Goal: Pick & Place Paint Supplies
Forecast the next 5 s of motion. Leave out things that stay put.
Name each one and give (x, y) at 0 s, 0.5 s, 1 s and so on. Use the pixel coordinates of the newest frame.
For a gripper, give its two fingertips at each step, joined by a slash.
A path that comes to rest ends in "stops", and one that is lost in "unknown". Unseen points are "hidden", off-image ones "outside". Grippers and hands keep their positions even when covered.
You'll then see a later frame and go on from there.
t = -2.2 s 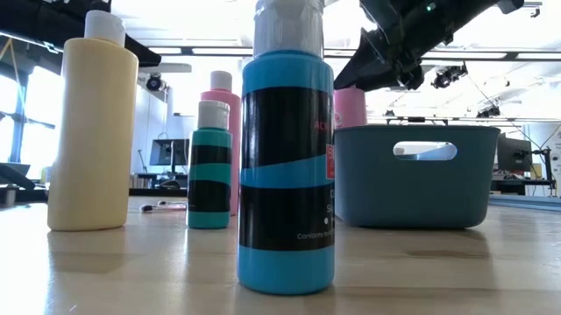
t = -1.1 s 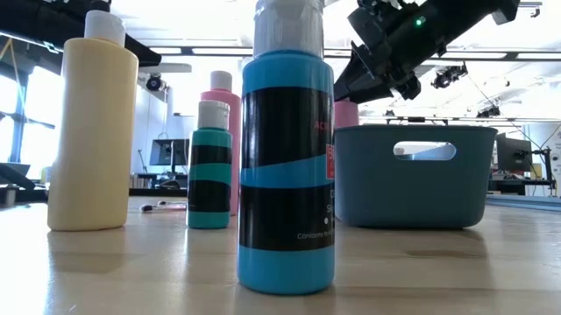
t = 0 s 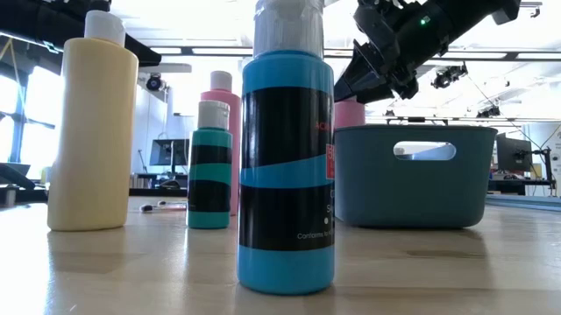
robot's right gripper: (329, 98)/(337, 105) (336, 62)/(344, 74) (395, 25)/(393, 42) (401, 40)/(400, 50) (396, 49)/(395, 50) (395, 51)/(395, 51) (393, 61)/(393, 61) (392, 60)/(392, 60) (392, 61)/(392, 61) (391, 61)/(391, 61) (377, 47)/(377, 47)

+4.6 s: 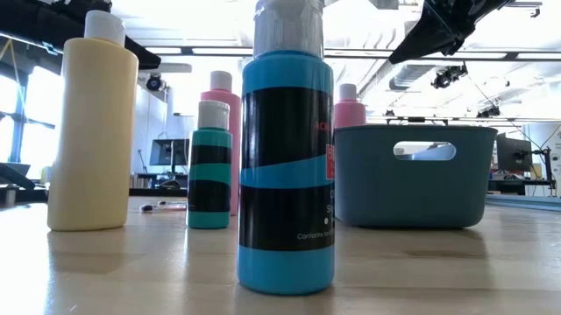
robot's right gripper: (391, 61)/(391, 61) (372, 45)/(372, 45) (363, 79)/(363, 79) (363, 105)/(363, 106) (354, 117)/(354, 117) (360, 122)/(360, 122) (359, 122)/(359, 122) (357, 120)/(361, 124) (356, 120)/(360, 123) (368, 109)/(370, 113) (386, 62)/(385, 69)

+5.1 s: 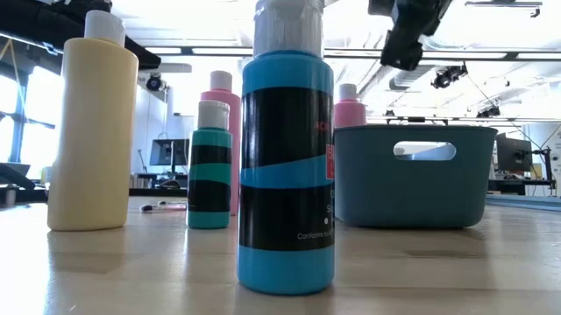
pink paint bottle with white cap: (220, 146) (220, 146) (220, 146) (220, 146) (220, 146) (220, 146) (220, 146) (220, 146) (233, 147) (248, 147) hidden
robot's left gripper: (162, 64)/(164, 60) (158, 63)/(153, 56) (153, 107)/(152, 107) (157, 145)/(157, 145) (175, 152)/(175, 152) (169, 148)/(169, 148) (165, 164)/(165, 164) (176, 187)/(176, 187) (200, 198)/(200, 198) (223, 191)/(223, 191) (228, 189)/(228, 189)
robot's right gripper: (384, 52)/(382, 60) (361, 6)/(357, 16) outside/(343, 4) outside/(343, 4) (349, 2)/(345, 10) (345, 19)/(342, 25) stops

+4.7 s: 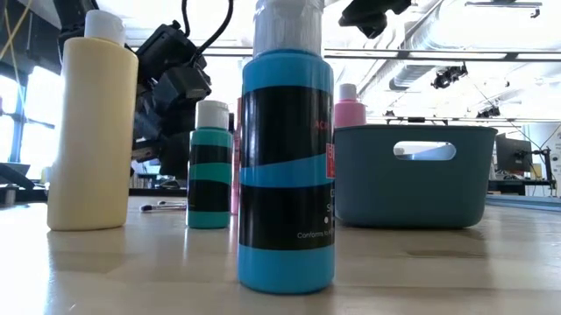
robot's left gripper: (226, 183)/(226, 183) (237, 198)/(237, 198) (251, 183)/(251, 183) (255, 176)/(255, 176) (244, 191)/(244, 191) (246, 192)/(246, 192) (214, 178)/(214, 178) (176, 112)/(176, 112) (148, 31)/(148, 31) (142, 15)/(142, 15) (145, 43)/(145, 43)
robot's right gripper: (344, 16)/(341, 23) (344, 15)/(340, 22) (345, 17)/(341, 24) (345, 18)/(342, 24) (346, 18)/(342, 25) (346, 18)/(342, 25) (345, 17)/(341, 24) (343, 15)/(340, 22) (344, 15)/(340, 22) (341, 13)/(338, 20) (313, 26)/(312, 32)

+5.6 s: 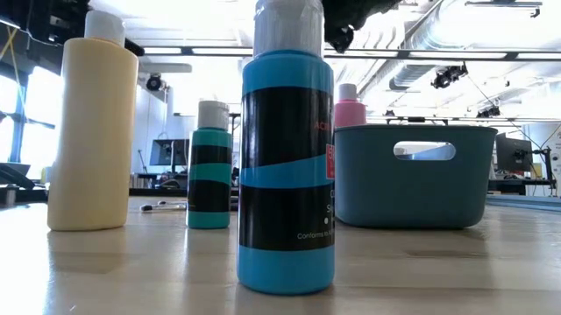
robot's right gripper: (294, 29)/(293, 35) (284, 57)/(284, 60) (281, 47)/(281, 50) (274, 70)/(272, 78) (269, 63)/(270, 80) (263, 74)/(265, 89) (263, 76)/(264, 92) (266, 81)/(266, 93) stops

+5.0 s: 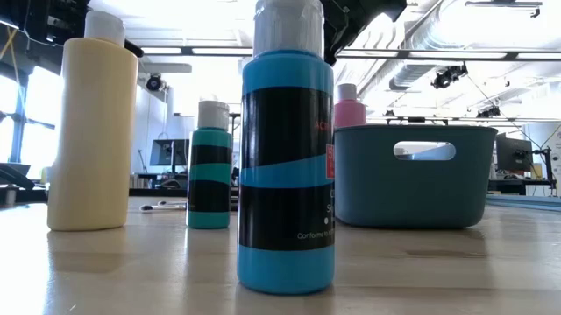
robot's right gripper: (266, 85)/(266, 92) (266, 85)/(267, 93) (267, 87)/(268, 94) (268, 88)/(270, 97) (262, 80)/(264, 92) (263, 82)/(264, 91) (267, 88)/(268, 95) (266, 87)/(267, 94) (266, 87)/(267, 93) (270, 82)/(271, 88) (299, 12)/(299, 23)

